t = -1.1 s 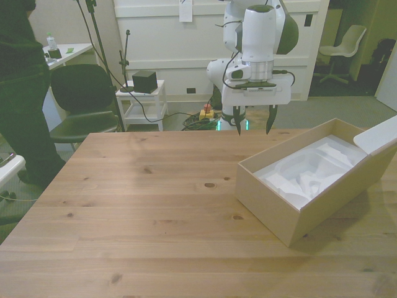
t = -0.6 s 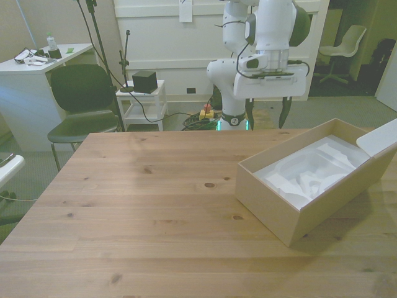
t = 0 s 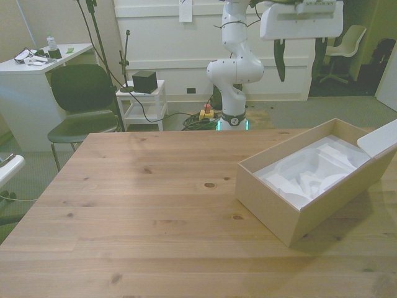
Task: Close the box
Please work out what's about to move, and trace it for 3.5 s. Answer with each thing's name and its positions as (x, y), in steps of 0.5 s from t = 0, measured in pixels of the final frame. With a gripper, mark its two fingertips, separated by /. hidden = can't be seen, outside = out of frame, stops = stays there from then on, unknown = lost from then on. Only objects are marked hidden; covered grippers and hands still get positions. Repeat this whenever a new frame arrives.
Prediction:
robot gripper: (283, 81)/(313, 79) (315, 61)/(346, 59) (347, 40)/(379, 38) outside outside outside outside (396, 153)/(396, 152)

